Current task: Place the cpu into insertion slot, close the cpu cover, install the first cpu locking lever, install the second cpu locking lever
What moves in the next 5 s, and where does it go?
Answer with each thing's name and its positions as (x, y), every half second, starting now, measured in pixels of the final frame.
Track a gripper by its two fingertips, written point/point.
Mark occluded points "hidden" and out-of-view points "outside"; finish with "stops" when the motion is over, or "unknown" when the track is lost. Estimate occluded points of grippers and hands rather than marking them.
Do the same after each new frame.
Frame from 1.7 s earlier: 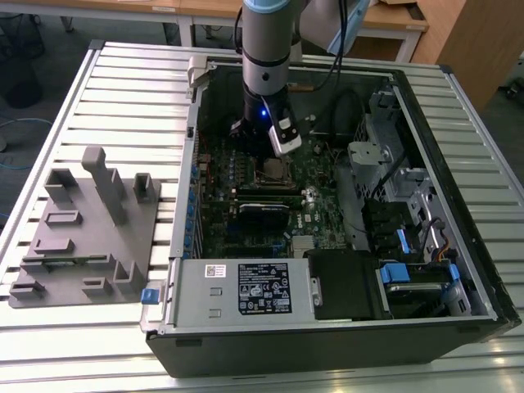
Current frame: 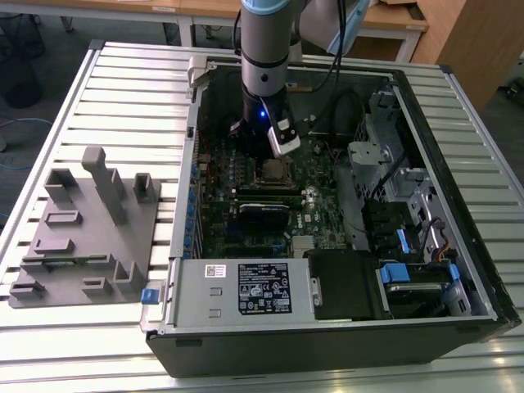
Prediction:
black robot gripper: (256, 174)/(260, 173) (256, 174)/(260, 173) (256, 174)/(260, 173) (257, 172)/(261, 172) (258, 171)/(262, 171) (259, 170)/(263, 169) (259, 169)/(263, 168) (262, 169)/(266, 168) (266, 169)/(270, 168) (270, 169)/(274, 168) (272, 169)/(276, 168)

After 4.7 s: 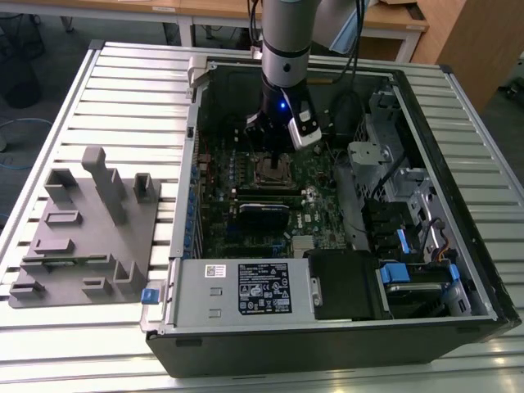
black robot gripper: (272, 169)/(276, 168) (272, 169)/(276, 168) (272, 168)/(276, 167) (273, 166)/(277, 165) (273, 164)/(277, 163) (273, 163)/(277, 162) (273, 163)/(277, 162) (273, 162)/(277, 161) (274, 159)/(278, 158) (274, 154)/(278, 153) (273, 152)/(278, 151)

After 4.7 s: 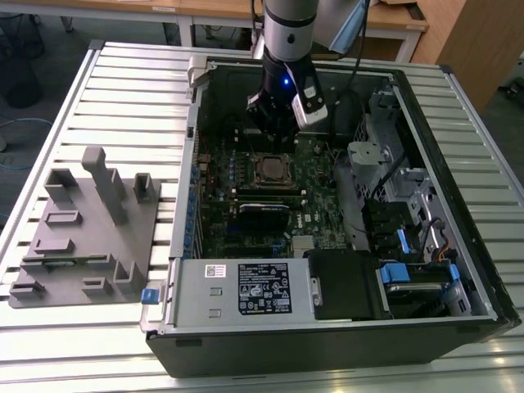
black robot gripper: (274, 152)/(278, 151) (273, 152)/(277, 151) (272, 152)/(276, 151) (269, 151)/(273, 151) (265, 151)/(269, 151) (265, 151)/(269, 151) stops

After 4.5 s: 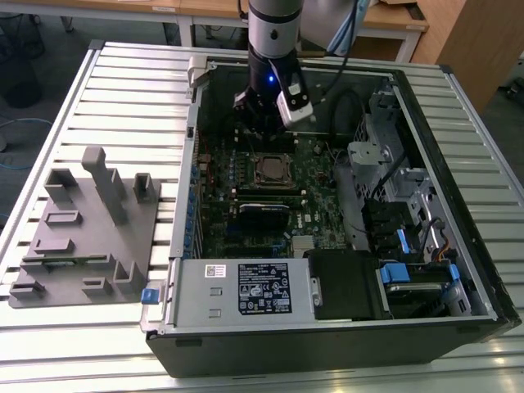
black robot gripper: (263, 149)/(267, 148) (262, 149)/(266, 148) (261, 149)/(265, 148) (261, 149)/(265, 148) (260, 149)/(264, 148) (259, 149)/(263, 148) (258, 149)/(262, 148) (257, 149)/(261, 148) (256, 149)/(260, 148) (253, 149)/(257, 148) (250, 149)/(254, 148)

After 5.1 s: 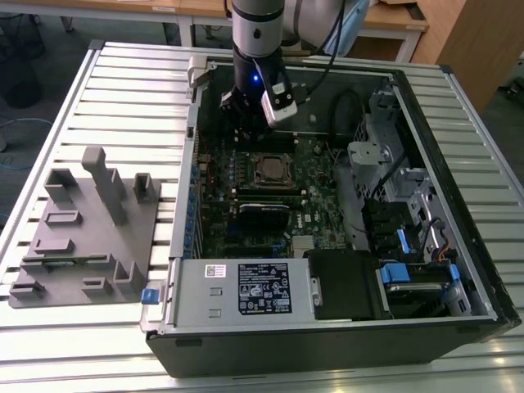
black robot gripper: (250, 149)/(254, 148) (250, 148)/(254, 147) (250, 147)/(254, 146) (250, 146)/(254, 146) (250, 146)/(254, 145) (249, 146)/(253, 145) (246, 146)/(251, 145) (243, 146)/(247, 145) (241, 145)/(245, 144) stops

